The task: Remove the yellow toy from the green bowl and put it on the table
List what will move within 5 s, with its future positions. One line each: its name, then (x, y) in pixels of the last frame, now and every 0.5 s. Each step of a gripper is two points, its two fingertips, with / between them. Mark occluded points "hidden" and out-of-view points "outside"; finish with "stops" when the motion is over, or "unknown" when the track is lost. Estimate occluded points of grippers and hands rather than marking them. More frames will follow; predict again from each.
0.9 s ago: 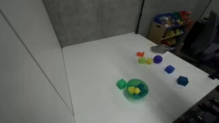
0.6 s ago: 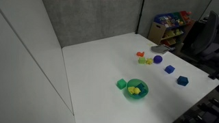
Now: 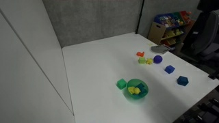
gripper: (198, 31)/(194, 38) (167, 44)/(162, 50) (152, 62)/(147, 70) (147, 80)/(142, 88) (143, 86)/(138, 94) (140, 86)/(135, 94) (139, 85)/(134, 93) (137, 84)/(133, 93) (137, 85)/(134, 95) (137, 86)/(135, 92) (137, 86)/(135, 91)

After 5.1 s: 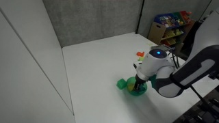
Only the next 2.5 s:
yellow toy duck: (133, 87) (132, 75) (143, 64) (149, 85) (150, 88) (150, 88)
gripper: (136, 84)/(134, 90) (135, 74)/(133, 78) (147, 63)/(145, 67) (161, 56)/(156, 63) (169, 53)/(163, 59) (177, 47)/(171, 53)

